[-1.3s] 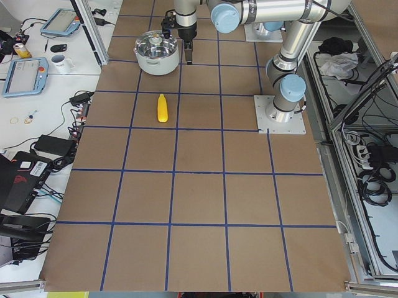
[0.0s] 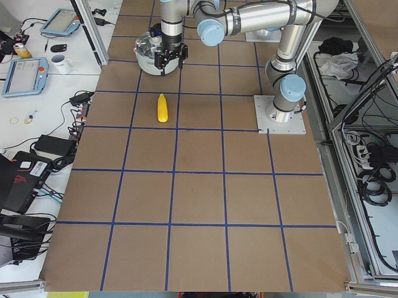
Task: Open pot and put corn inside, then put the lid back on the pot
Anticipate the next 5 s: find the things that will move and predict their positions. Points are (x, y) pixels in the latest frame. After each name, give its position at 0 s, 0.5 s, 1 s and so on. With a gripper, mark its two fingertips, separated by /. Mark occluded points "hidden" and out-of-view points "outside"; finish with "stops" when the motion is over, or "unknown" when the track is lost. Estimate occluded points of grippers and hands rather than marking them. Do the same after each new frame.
yellow corn cob: (162, 108) (162, 108) (162, 108) (162, 108) (162, 108) (162, 108) (161, 108) (158, 108) (155, 100) (151, 89) (151, 85)
robot's left gripper: (166, 75)/(181, 68) (149, 84)/(167, 81) (147, 93)/(165, 91) (151, 102)/(167, 99) (154, 109)/(170, 106) (154, 112)/(170, 109) (157, 112)/(168, 111) (156, 111)/(164, 111) (151, 100)/(159, 101) (148, 88)/(155, 89) (148, 84)/(154, 85)
robot's right gripper: outside outside outside outside outside outside outside outside (163, 11)/(166, 5) (155, 29)/(158, 23) (151, 35)/(155, 29)

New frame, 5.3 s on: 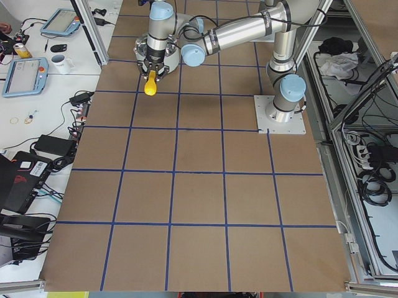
yellow corn cob: (150, 83) (150, 83) (150, 84) (150, 84) (149, 66) (148, 53) (149, 46) (151, 43) (154, 46) (156, 49) (157, 51)
glass pot lid: (156, 44) (156, 41) (156, 38) (155, 35) hidden hidden hidden hidden hidden hidden hidden
robot's left gripper: (148, 84)/(154, 85) (148, 84)/(155, 85) (148, 85)/(155, 86) (148, 86)/(155, 87) (147, 76)/(154, 77) (144, 51)/(150, 53) (145, 41)/(151, 44) (149, 42)/(155, 44) (150, 41)/(158, 45) (146, 32)/(161, 38) (141, 34)/(159, 39)
robot's right gripper: (152, 37)/(155, 31) (153, 40)/(156, 36) (154, 40)/(155, 36) (156, 29)/(157, 25) (163, 1)/outside outside outside outside outside outside outside

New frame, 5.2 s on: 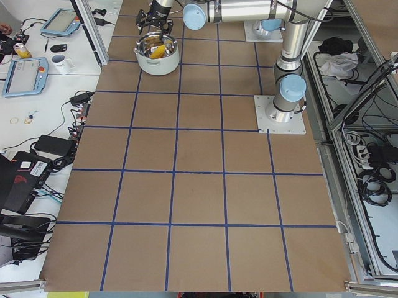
glass pot lid: hidden (160, 19) (157, 27) (154, 35) (154, 41) (155, 45) stops
robot's left gripper: (139, 36)/(158, 41) (139, 38)/(157, 38) (148, 46)/(158, 37) (169, 56)/(171, 43) (180, 61)/(178, 47) (180, 60)/(178, 47) (181, 55)/(179, 42) (181, 56)/(180, 42) (182, 58)/(180, 44) (184, 60)/(183, 47) (184, 61)/(182, 48)
robot's right gripper: outside (157, 12)/(159, 9) (154, 20)/(156, 18) (154, 27)/(156, 25) (153, 32)/(156, 31) (156, 36)/(159, 34) stops

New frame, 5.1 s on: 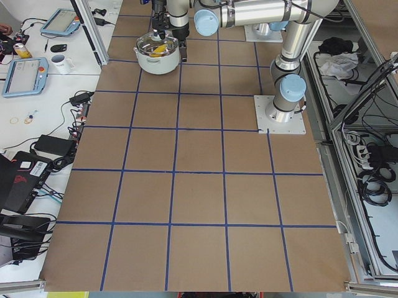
robot's left gripper: (184, 61)/(183, 48) (185, 60)/(183, 47) (185, 59)/(183, 45) (183, 60)/(182, 47) (185, 55)/(183, 42) (185, 54)/(184, 41) (185, 54)/(184, 41) (186, 53)/(185, 39) stops
robot's right gripper: (155, 36)/(157, 34) (155, 37)/(157, 35) (154, 36)/(156, 34) (154, 37)/(156, 35) (154, 37)/(157, 35) (154, 36)/(157, 34) (156, 24)/(160, 20) outside outside stops

